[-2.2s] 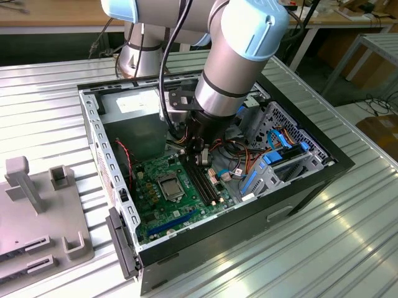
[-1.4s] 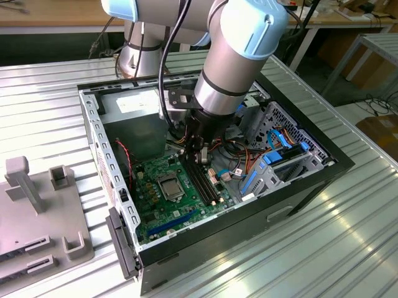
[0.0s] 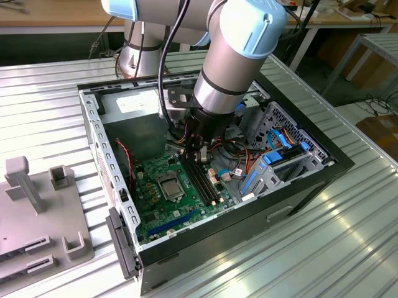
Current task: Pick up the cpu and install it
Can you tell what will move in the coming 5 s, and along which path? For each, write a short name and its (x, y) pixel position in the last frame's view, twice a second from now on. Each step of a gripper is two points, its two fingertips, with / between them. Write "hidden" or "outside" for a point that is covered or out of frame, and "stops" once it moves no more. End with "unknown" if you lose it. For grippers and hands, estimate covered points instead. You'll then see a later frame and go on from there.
gripper: (186, 160)/(186, 160) (186, 159)/(186, 160) (185, 156)/(185, 156) (183, 152)/(183, 152) (181, 148)/(181, 148) (181, 146)/(181, 146) (180, 145)/(180, 146) (178, 148)/(178, 148) (180, 155)/(180, 156) stops

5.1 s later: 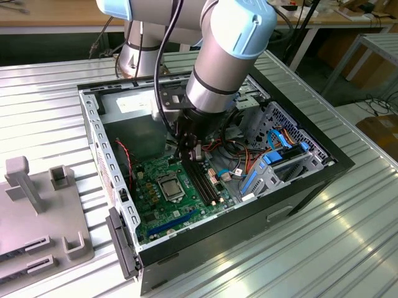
gripper: (179, 158)/(179, 158) (179, 159)/(179, 159) (179, 160)/(179, 160) (180, 162)/(180, 162) (181, 164)/(181, 164) (182, 165)/(182, 166) (183, 167)/(183, 167) (184, 168)/(184, 168) (184, 169)/(184, 170) (185, 171)/(185, 171) (185, 172)/(186, 173)

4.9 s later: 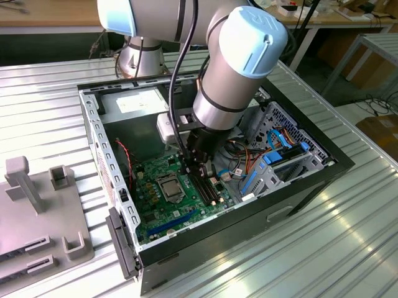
gripper: (185, 172)/(185, 172) (186, 174)/(186, 174) (186, 175)/(186, 175) (187, 177)/(187, 177) (188, 178)/(188, 178) (189, 179)/(189, 179) stops

